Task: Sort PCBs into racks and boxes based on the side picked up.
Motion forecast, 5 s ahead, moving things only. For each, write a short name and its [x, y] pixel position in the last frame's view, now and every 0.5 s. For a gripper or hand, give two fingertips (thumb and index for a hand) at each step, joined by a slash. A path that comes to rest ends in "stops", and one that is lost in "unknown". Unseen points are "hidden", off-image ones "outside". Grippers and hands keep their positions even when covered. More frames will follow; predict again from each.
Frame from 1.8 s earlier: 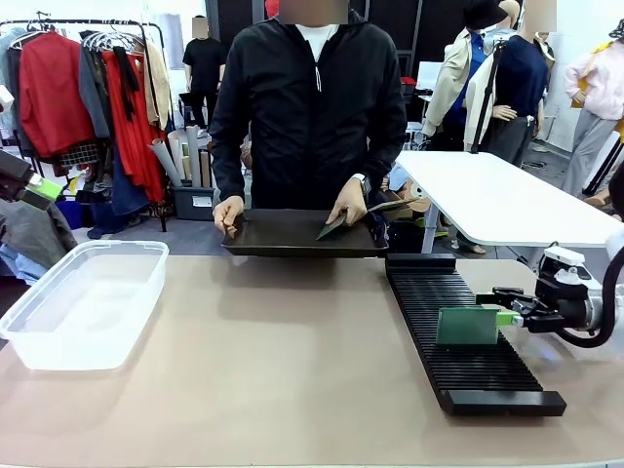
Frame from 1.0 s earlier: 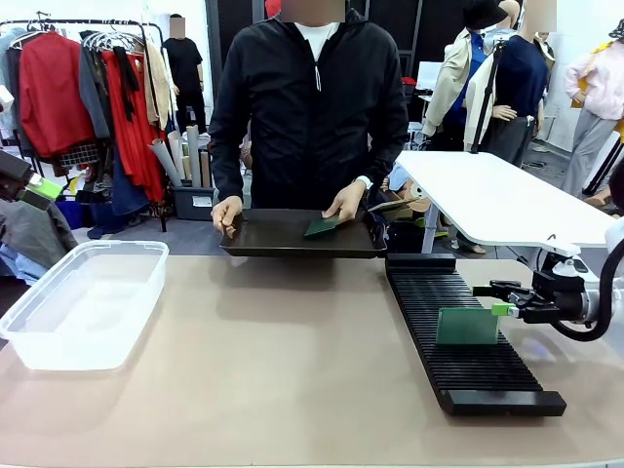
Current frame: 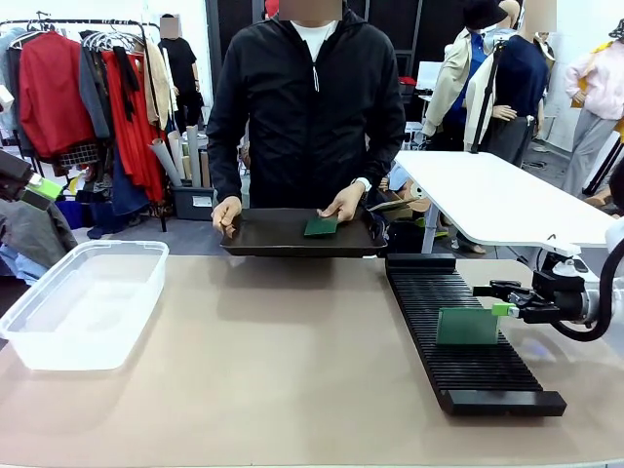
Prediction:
green circuit board: [321, 226] [320, 227] [320, 227] [317, 224] [316, 222] [315, 221] [310, 204] [305, 184] [300, 185] [293, 210] [293, 224]
hand on the right: [320, 214]/[332, 220] [319, 215]/[332, 220] [319, 215]/[331, 219] [318, 211]/[330, 216] [318, 211]/[330, 215] [317, 209]/[328, 214] [313, 195]/[324, 202] [307, 176]/[315, 187] [298, 175]/[310, 186] [291, 195]/[303, 202] [289, 206]/[302, 210]
robot's right gripper: [474, 292]/[493, 307] [474, 292]/[493, 308] [464, 271]/[479, 282] [447, 245]/[456, 248] [452, 229]/[457, 222] [449, 223]/[449, 211] stops

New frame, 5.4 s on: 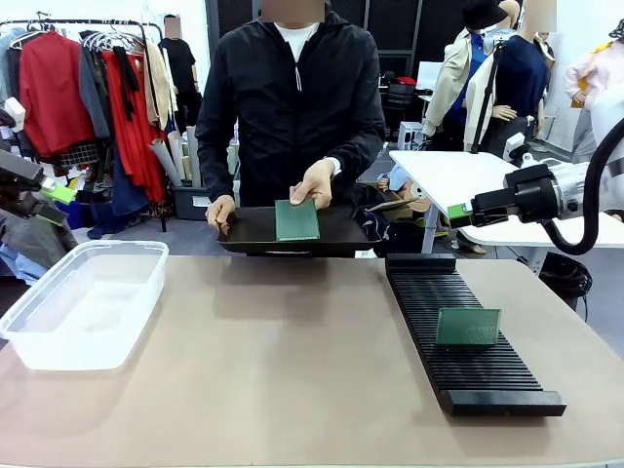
green circuit board: [297, 219] [298, 226] [301, 226] [301, 229] [300, 230] [301, 231] [303, 233] [303, 234] stops
hand on the right: [293, 202]/[305, 206] [295, 208]/[308, 211] [297, 208]/[310, 211] [299, 210]/[312, 212] [298, 211]/[311, 213] [299, 211]/[312, 213] [301, 213]/[313, 215] stops
robot's left gripper: [71, 200]/[65, 218] [93, 211]/[91, 236] [133, 215]/[132, 245] [180, 216]/[178, 245] [219, 223]/[218, 253] [246, 222]/[249, 255] [271, 225]/[274, 257] [290, 223]/[293, 256] [297, 224]/[299, 256] [303, 232]/[304, 252] [308, 240]/[308, 244]

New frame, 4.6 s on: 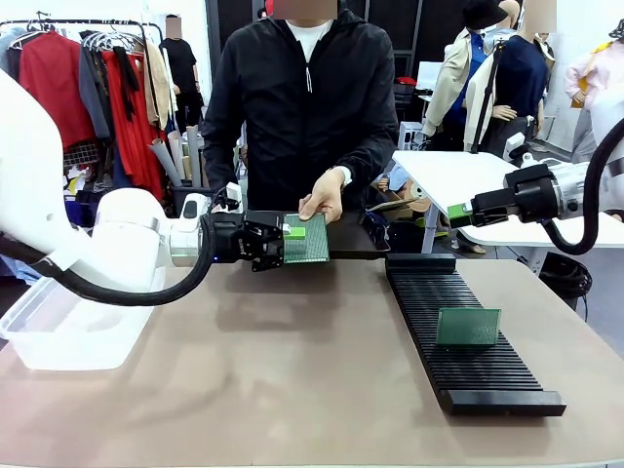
green circuit board: [306, 238] [307, 236] [311, 237] [309, 237] [309, 237] [309, 237] [307, 235] [279, 219] [219, 206] [160, 212] [117, 229]
black tray: [305, 235] [305, 235] [305, 235] [306, 236] [306, 237] [304, 237] [303, 237] [302, 237] [305, 237] [315, 238] [322, 236]
hand on the left: [226, 226]/[221, 233] [226, 227]/[221, 234] [226, 227]/[221, 234] [226, 227]/[221, 234] [226, 228]/[221, 235] [224, 228]/[219, 235] [222, 228]/[217, 235] [222, 228]/[217, 235] [225, 229]/[220, 235] [236, 230]/[229, 234] [245, 227]/[239, 232]
hand on the right: [303, 217]/[316, 218] [304, 215]/[317, 217] [309, 217]/[321, 219] [307, 215]/[320, 219] [315, 210]/[327, 219] [361, 222]/[369, 230] [379, 227]/[386, 234] [379, 227]/[386, 234] [383, 229]/[389, 235] [392, 232]/[399, 237] [399, 230]/[406, 236]
robot's left gripper: [305, 234]/[305, 251] [308, 241]/[308, 243] [312, 243]/[312, 244] [310, 243]/[310, 244] [310, 243]/[310, 244] [310, 243]/[310, 244] [310, 243]/[310, 244] [284, 223]/[284, 224] [221, 210]/[221, 211] [160, 217]/[159, 218] [111, 236]/[110, 236]

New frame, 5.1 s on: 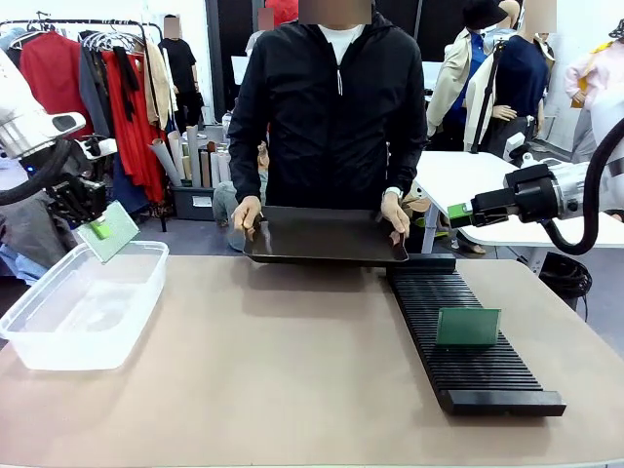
green circuit board: [108, 232] [112, 253] [110, 279] [113, 292] [118, 298] [118, 307] [116, 315] stops
black tray: [324, 236] [319, 237] [312, 239] stops
hand on the left: [247, 226]/[241, 231] [240, 228]/[233, 233] [234, 232]/[227, 236] stops
hand on the right: [401, 230]/[408, 236] [395, 230]/[402, 236] [388, 232]/[394, 237] stops
robot's left gripper: [107, 236]/[106, 236] [110, 255]/[110, 256] [110, 281]/[109, 281] [112, 297]/[111, 297] [120, 295]/[114, 298] [119, 286]/[97, 291] [114, 268]/[81, 272] [115, 269]/[81, 274] [115, 269]/[81, 273] [122, 256]/[90, 264] [132, 207]/[110, 232]

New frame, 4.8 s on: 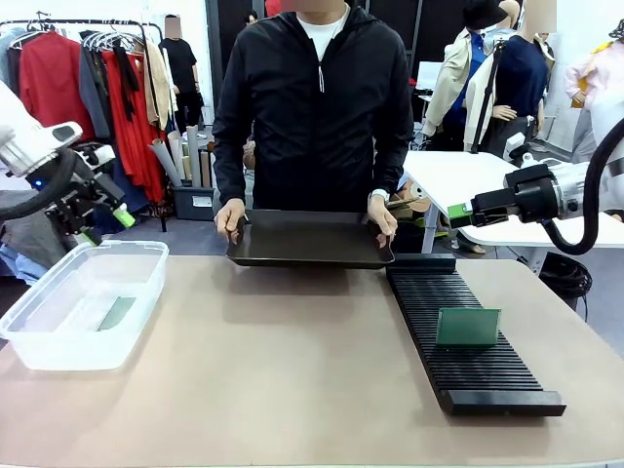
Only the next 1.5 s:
robot's left gripper: [130, 224]/[102, 242] [133, 192]/[123, 222] [136, 193]/[135, 218] [142, 213]/[143, 233]

